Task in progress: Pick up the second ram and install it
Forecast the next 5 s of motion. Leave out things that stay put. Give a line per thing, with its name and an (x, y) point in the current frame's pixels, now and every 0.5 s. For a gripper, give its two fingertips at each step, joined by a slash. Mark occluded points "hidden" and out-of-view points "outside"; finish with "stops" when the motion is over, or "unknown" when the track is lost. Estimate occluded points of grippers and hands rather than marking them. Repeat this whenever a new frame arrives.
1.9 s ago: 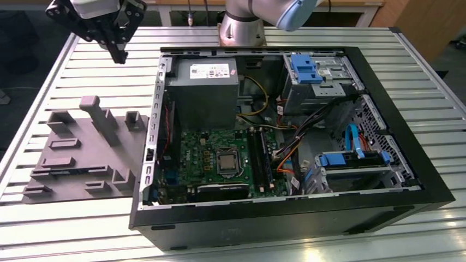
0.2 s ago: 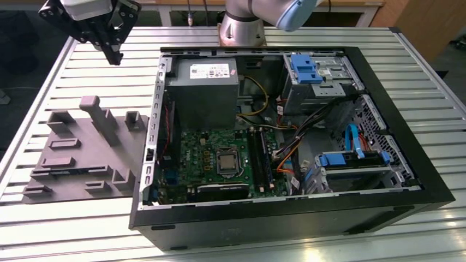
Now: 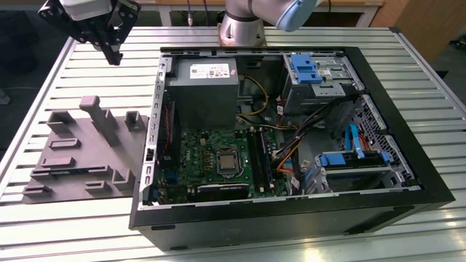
gripper: (117, 65)/(116, 65) (116, 65)/(116, 65) (115, 66)/(115, 66) (114, 66)/(114, 66) (113, 66)/(113, 66) (112, 67)/(112, 67) (111, 67)/(110, 67) (109, 67)/(108, 67) (107, 68)/(107, 68) stops

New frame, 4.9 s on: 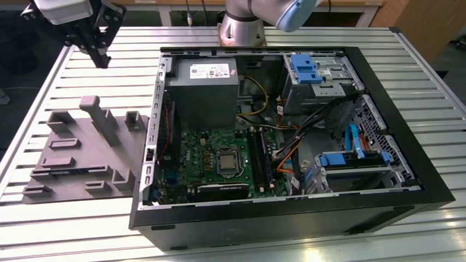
gripper: (105, 68)/(104, 68) (103, 69)/(103, 69) (102, 69)/(102, 69) (100, 69)/(100, 69) (99, 69)/(98, 69) (97, 70)/(97, 70) (96, 70)/(96, 70) (95, 70)/(95, 70) (94, 70)/(94, 70) (92, 71)/(92, 71) (89, 71)/(89, 71)

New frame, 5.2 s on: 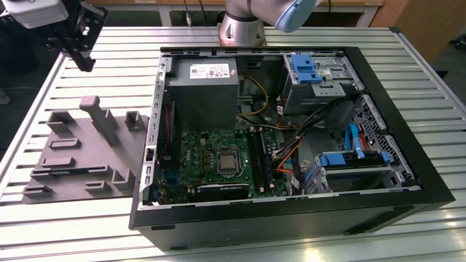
gripper: (89, 71)/(88, 71) (88, 72)/(87, 72) (87, 73)/(86, 73) (86, 74)/(85, 74) (85, 75)/(84, 75) (84, 75)/(83, 75) (83, 76)/(82, 76) (82, 77)/(81, 77) stops

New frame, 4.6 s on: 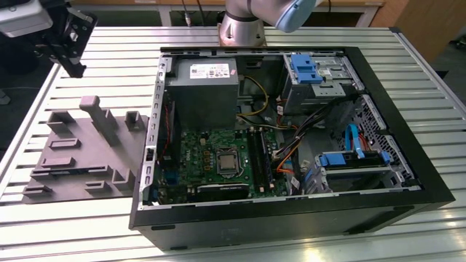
gripper: (79, 78)/(79, 78) (78, 78)/(78, 78) (77, 79)/(77, 79) (76, 80)/(76, 80) (75, 80)/(74, 80) (74, 81)/(73, 81) (73, 82)/(72, 82) (72, 83)/(71, 83) (71, 85)/(70, 85) stops

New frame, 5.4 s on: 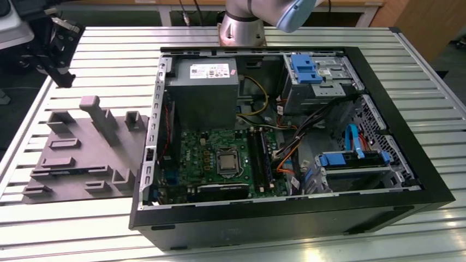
gripper: (68, 88)/(68, 88) (67, 88)/(67, 88) (67, 89)/(66, 89) (66, 90)/(65, 90) (64, 90)/(64, 90) (63, 91)/(63, 91) (62, 92)/(61, 92) (61, 93)/(60, 93) (59, 94)/(59, 94) stops

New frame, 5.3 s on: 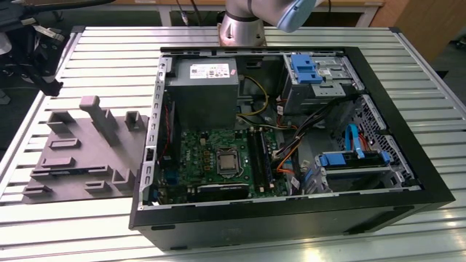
gripper: (56, 96)/(55, 96) (55, 97)/(54, 97) (53, 98)/(53, 98) (52, 100)/(52, 100) (51, 102)/(51, 102) (50, 104)/(50, 104) (49, 105)/(48, 105) (48, 107)/(47, 107) (47, 108)/(46, 108) stops

